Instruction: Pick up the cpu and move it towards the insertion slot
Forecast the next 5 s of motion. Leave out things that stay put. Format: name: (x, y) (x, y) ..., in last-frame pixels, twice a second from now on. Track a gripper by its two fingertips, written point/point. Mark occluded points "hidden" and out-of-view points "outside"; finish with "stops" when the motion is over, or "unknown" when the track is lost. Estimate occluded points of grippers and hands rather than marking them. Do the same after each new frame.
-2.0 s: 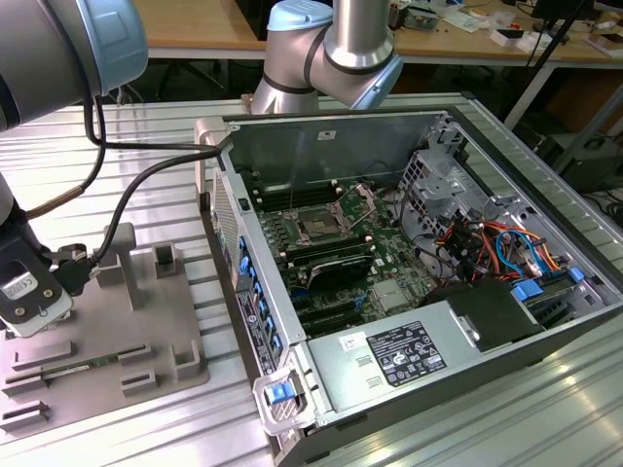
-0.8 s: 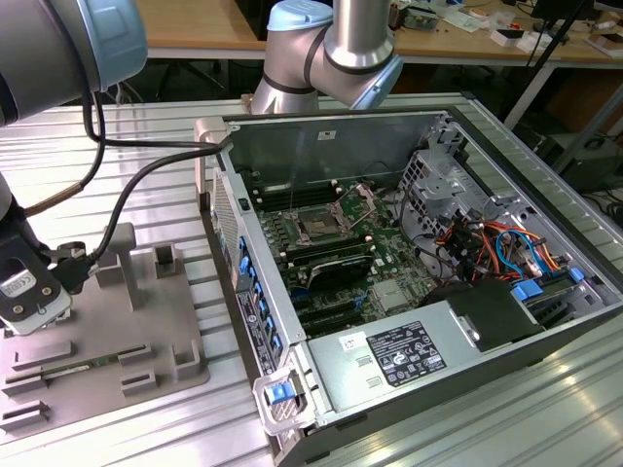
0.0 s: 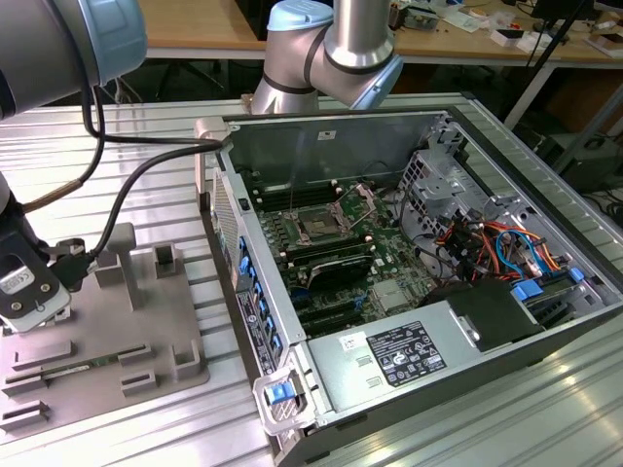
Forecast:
gripper: (61, 307)/(12, 317) (60, 306)/(11, 316) (60, 305)/(11, 315) (59, 304)/(10, 315) (59, 303)/(10, 313) (59, 302)/(9, 313) (59, 302)/(9, 313) (57, 300)/(7, 310) stops

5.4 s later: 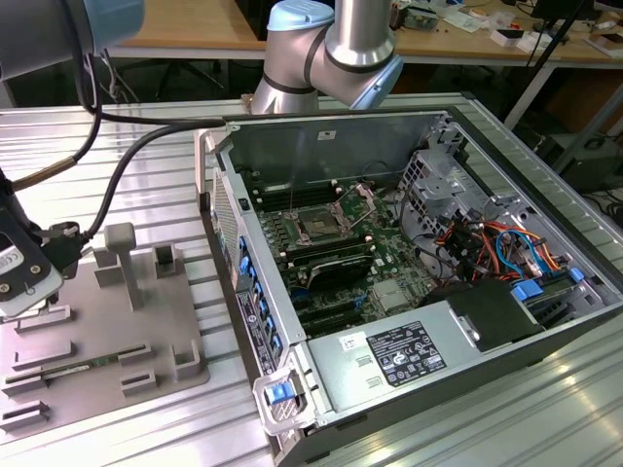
cpu chip: (24, 308) (23, 307) (22, 305) (20, 304) (19, 302) (17, 299) (15, 297) (13, 294) (11, 291) (8, 288) (6, 286)
gripper: (55, 295)/(4, 306) (54, 294)/(3, 305) (53, 292)/(2, 303) (52, 290)/outside (51, 288)/outside (49, 285)/outside (47, 282)/outside (45, 279)/outside (44, 276)/outside (42, 273)/outside (40, 270)/outside

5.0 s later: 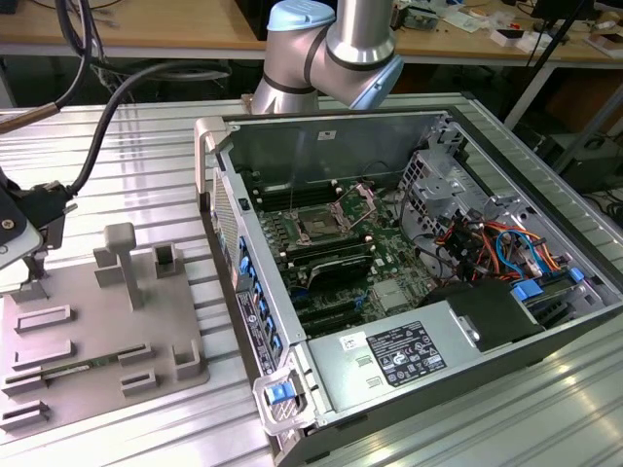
cpu chip: (6, 286) (4, 283) (2, 280) (1, 276) (0, 273) (0, 269) (0, 265) (1, 263) (2, 262) stops
gripper: (40, 270)/outside (38, 267)/outside (35, 262)/outside (34, 259)/outside (32, 256)/outside (30, 252)/outside (27, 247)/outside (27, 246)/outside (27, 246)/outside (30, 246)/outside (37, 245)/outside

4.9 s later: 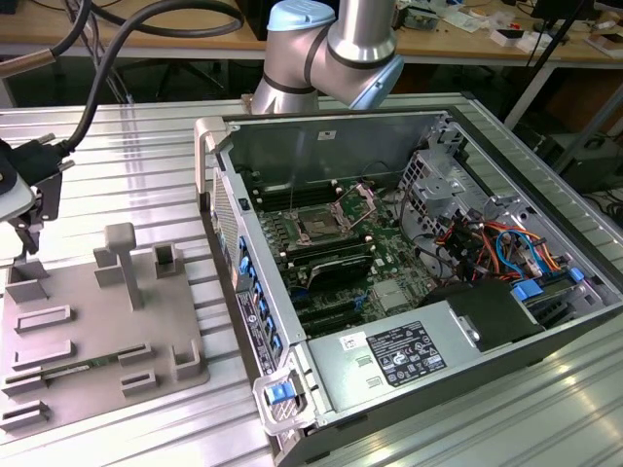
cpu chip: (5, 261) (4, 253) (3, 246) (2, 238) (1, 233) hidden hidden hidden hidden hidden hidden
gripper: (36, 245)/outside (36, 243)/outside (31, 234)/outside (25, 224)/outside (21, 216)/outside (17, 208)/outside (13, 201)/outside (10, 195)/outside (10, 195)/outside (10, 194)/outside (18, 193)/outside

